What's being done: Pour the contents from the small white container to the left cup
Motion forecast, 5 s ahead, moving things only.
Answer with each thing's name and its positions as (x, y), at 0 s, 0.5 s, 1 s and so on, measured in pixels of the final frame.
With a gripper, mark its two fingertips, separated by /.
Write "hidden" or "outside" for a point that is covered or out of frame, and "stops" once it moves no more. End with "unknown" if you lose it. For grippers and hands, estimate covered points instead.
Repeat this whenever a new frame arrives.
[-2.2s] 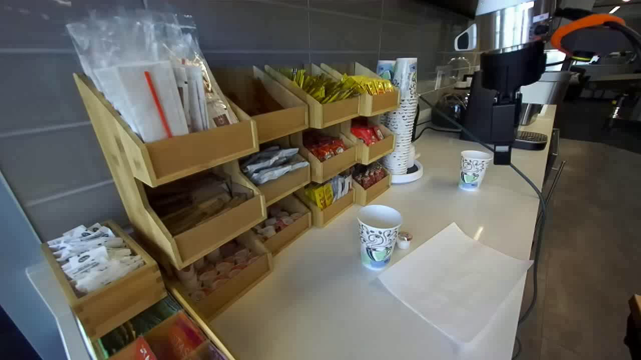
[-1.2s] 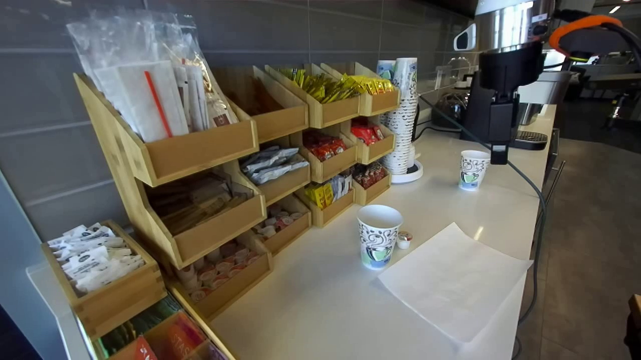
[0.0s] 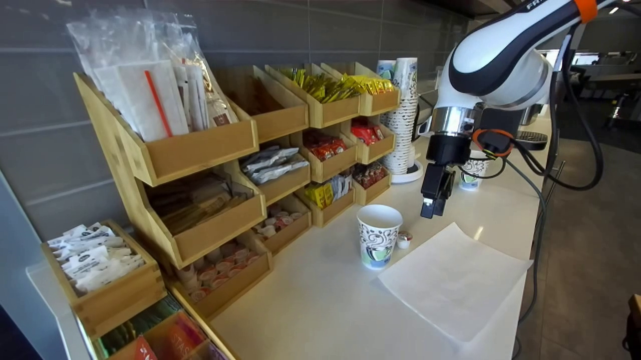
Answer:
gripper: (438, 215)/(428, 218) (437, 215)/(426, 217) (437, 222)/(426, 224) (424, 227)/(410, 224) (416, 230)/(407, 228) (414, 233)/(402, 230) (408, 236)/(402, 235) stops

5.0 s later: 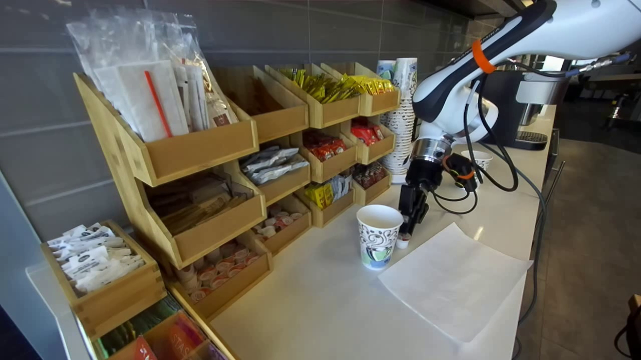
small white creamer cup: (403, 240) (401, 241) (400, 240) (399, 238) (400, 238) (400, 238) (399, 238) (398, 237) (398, 235) (397, 233) (402, 215)
gripper: (408, 238)/(404, 235) (406, 238)/(404, 236) (406, 236)/(404, 235) (405, 234)/(405, 233) (406, 232)/(406, 232) (411, 236)/(403, 229) (408, 239)/(401, 233) (406, 240)/(402, 237) (403, 237)/(402, 237) (403, 235)/(402, 235) (410, 216)/(410, 216)

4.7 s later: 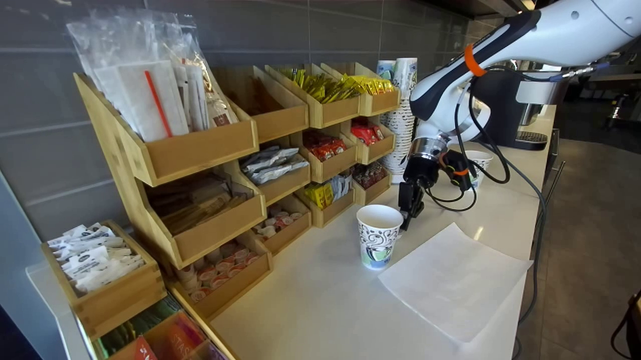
small white creamer cup: (397, 232) (405, 207) (414, 181) (412, 181) (416, 177) (413, 180) (411, 181) (395, 183) (382, 185) (376, 188) (376, 189)
gripper: (404, 231)/(403, 231) (413, 205)/(413, 205) (423, 178)/(423, 177) (422, 177)/(422, 176) (426, 172)/(426, 171) (423, 174)/(424, 174) (421, 175)/(422, 174) (408, 178)/(408, 177) (391, 180)/(391, 180) (386, 186)/(386, 186) (387, 186)/(387, 186)

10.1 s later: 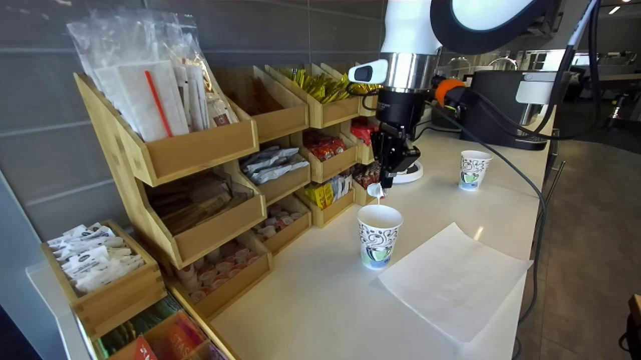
small white creamer cup: (376, 190) (377, 189) (379, 188) (378, 189) (378, 190) (385, 192) (391, 194) (395, 196) (411, 198) (430, 207) (445, 223)
gripper: (384, 185)/(385, 186) (385, 184)/(386, 185) (387, 183)/(388, 184) (386, 185)/(387, 186) (387, 186)/(388, 186) (399, 188)/(400, 188) (401, 189)/(402, 189) (404, 193)/(404, 193) (419, 192)/(420, 192) (448, 200)/(448, 200) (464, 218)/(464, 218)

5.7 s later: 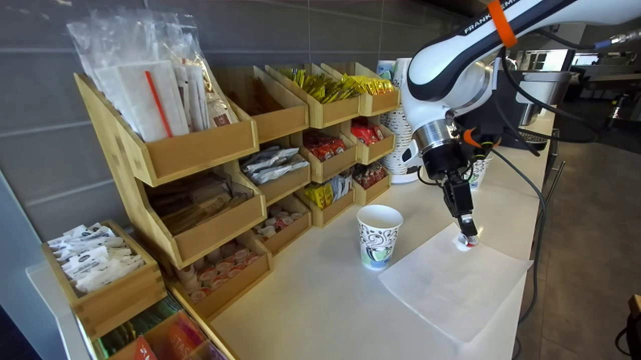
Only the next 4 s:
small white creamer cup: (465, 243) (458, 255) (453, 261) (452, 261) (452, 254) (458, 255) (465, 263) stops
gripper: (472, 236)/(472, 235) (467, 248)/(467, 248) (461, 255)/(461, 255) (460, 256)/(460, 256) (456, 247)/(459, 248) (457, 242)/(461, 245) (457, 245)/(462, 249) (449, 226)/(455, 229) (449, 183)/(459, 186)

